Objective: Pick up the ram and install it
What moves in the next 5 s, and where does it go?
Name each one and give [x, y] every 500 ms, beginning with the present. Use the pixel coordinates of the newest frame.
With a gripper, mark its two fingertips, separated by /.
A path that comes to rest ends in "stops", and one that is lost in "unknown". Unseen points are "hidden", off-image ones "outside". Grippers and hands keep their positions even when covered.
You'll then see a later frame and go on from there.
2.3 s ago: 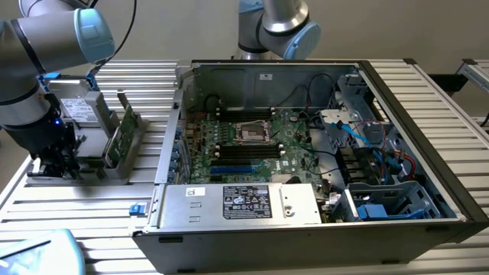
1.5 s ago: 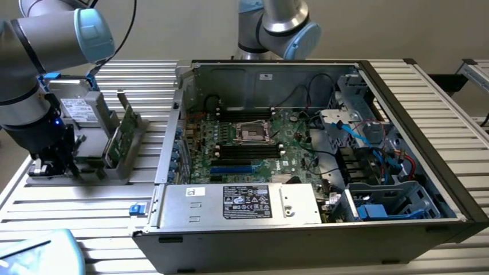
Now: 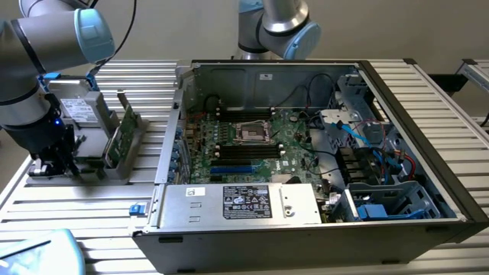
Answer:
green RAM stick: [66, 173] [64, 169] [63, 166] [61, 163] [59, 159] [60, 154] [62, 146] [63, 139] [67, 132] [73, 124] [79, 117]
gripper: [71, 173]/[70, 174] [71, 172]/[70, 174] [68, 170]/[68, 171] [65, 165]/[64, 166] [60, 158]/[60, 159] [61, 151]/[60, 152] [63, 144]/[63, 145] [70, 137]/[69, 139] [77, 132]/[76, 133] [83, 125]/[83, 127] [91, 117]/[91, 118]

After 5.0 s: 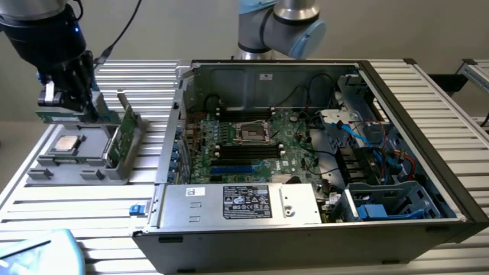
green RAM stick: [79, 117] [87, 109] [98, 105] [112, 103] [126, 102] [141, 101] [155, 100] [169, 100] [183, 99] [198, 98] [212, 98]
gripper: [91, 117]/[91, 118] [100, 108]/[99, 109] [111, 102]/[111, 104] [125, 102]/[125, 103] [139, 101]/[139, 103] [154, 101]/[153, 102] [168, 100]/[167, 102] [182, 100]/[181, 101] [196, 99]/[195, 101] [209, 98]/[209, 100] [223, 98]/[223, 99]

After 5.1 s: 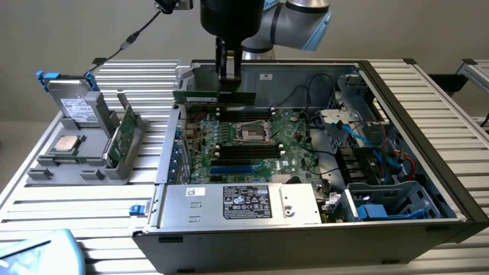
green RAM stick: [215, 98] [228, 98] [242, 98] [251, 100] [259, 103] [257, 105] [257, 106] [257, 108] [256, 111] [256, 114] [255, 117]
gripper: [225, 98]/[225, 99] [239, 97]/[239, 99] [252, 97]/[252, 99] [264, 99]/[265, 101] [270, 103]/[270, 104] [267, 104]/[267, 106] [266, 106]/[266, 108] [266, 108]/[266, 109] [265, 110]/[265, 111] [264, 113]/[265, 114] [264, 116]/[264, 118]

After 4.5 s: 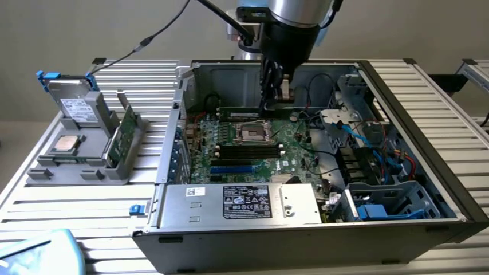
green RAM stick: [256, 114] [255, 117] [255, 119] [254, 122] [254, 125] [254, 128] [254, 131] [253, 134] [253, 136] stops
gripper: [264, 113]/[265, 114] [264, 116]/[264, 118] [264, 119]/[264, 120] [263, 122]/[263, 123] [262, 124]/[263, 126] [262, 128]/[263, 129] [263, 131]/[263, 132] [263, 134]/[263, 135] [262, 136]/[262, 138] stops

